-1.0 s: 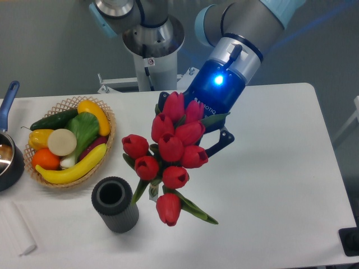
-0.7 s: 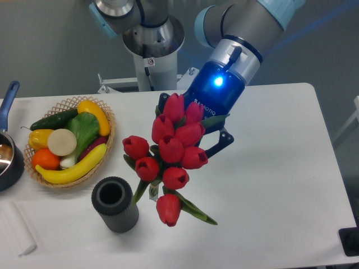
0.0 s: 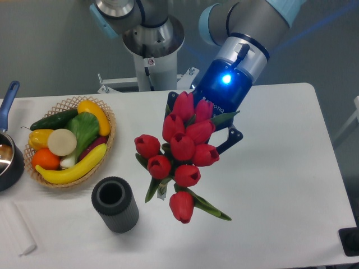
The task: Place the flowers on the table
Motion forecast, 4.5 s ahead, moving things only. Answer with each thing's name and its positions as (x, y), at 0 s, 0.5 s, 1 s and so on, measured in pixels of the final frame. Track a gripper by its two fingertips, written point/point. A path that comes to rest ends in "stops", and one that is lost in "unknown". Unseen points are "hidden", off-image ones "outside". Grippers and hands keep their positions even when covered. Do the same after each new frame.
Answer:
red tulip bouquet: (181, 156) (182, 160) (200, 175) (208, 178) (214, 178) (215, 175) (214, 171) (212, 166) (209, 160) (209, 160)
gripper: (185, 170)/(164, 157) (189, 173)/(169, 161) (211, 182)/(191, 173) (221, 184)/(204, 176) (231, 180)/(216, 172) (234, 174)/(222, 165) (229, 168)/(220, 158) (226, 171)/(216, 161) (231, 177)/(212, 156) (238, 181)/(209, 163)

